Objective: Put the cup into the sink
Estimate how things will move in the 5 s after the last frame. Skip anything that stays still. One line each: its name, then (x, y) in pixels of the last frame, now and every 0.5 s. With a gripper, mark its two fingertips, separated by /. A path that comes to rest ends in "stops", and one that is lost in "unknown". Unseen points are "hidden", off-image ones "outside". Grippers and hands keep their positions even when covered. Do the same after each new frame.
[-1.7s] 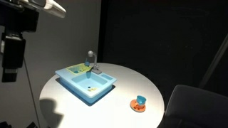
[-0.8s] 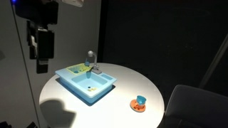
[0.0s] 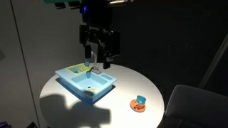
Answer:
gripper: (105, 69)/(88, 59) (132, 74)/(112, 65) (139, 77)/(119, 68) (138, 77)/(118, 69) (142, 81)/(122, 73) (150, 86)/(130, 79) (152, 92)/(133, 85) (151, 92)/(132, 85) (149, 92)/(132, 86) (152, 97)/(135, 90) (152, 98)/(136, 91)

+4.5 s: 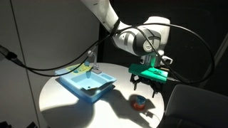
blue cup: (141, 101) (141, 101) (141, 101) (141, 101) (141, 101) (141, 101) (141, 101) (141, 101) (142, 100) (143, 96) (145, 92)
orange cup: (140, 105) (140, 105) (140, 105) (140, 105) (140, 105) (140, 105) (140, 105) (140, 105) (141, 104) (142, 100) (144, 96)
gripper: (152, 97)/(135, 90) (152, 98)/(136, 91) (151, 99)/(136, 92) (150, 102)/(136, 95) (148, 105)/(135, 97) (148, 107)/(134, 100) (147, 109)/(134, 102) (145, 110)/(135, 104) (141, 108)/(139, 107) (142, 106)/(140, 105) (144, 99)/(142, 98)

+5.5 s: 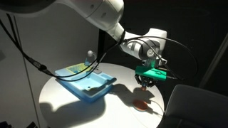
blue cup: (144, 84) (139, 80) (130, 81) (119, 82) (110, 83) (102, 82) (96, 76) (93, 82) (86, 80) stops
orange cup: (144, 88) (138, 84) (129, 85) (118, 86) (108, 87) (100, 86) (95, 79) (93, 86) (85, 84) stops
gripper: (144, 91)/(142, 90) (140, 85)/(138, 85) (131, 88)/(129, 87) (119, 90)/(117, 89) (111, 92)/(108, 92) (103, 90)/(101, 90) (98, 83)/(96, 83) (98, 81)/(94, 81) (103, 79)/(91, 80) (108, 77)/(94, 78) (118, 78)/(102, 77)

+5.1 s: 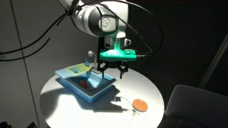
gripper: (120, 78)/(103, 77) (130, 82)/(114, 77) (132, 83)/(115, 77) (127, 86)/(110, 80) (112, 85)/(97, 79) (103, 82)/(90, 75) (94, 80)/(81, 72) (90, 77)/(78, 69) (91, 78)/(78, 70) (96, 77)/(82, 69) (93, 74)/(79, 67)

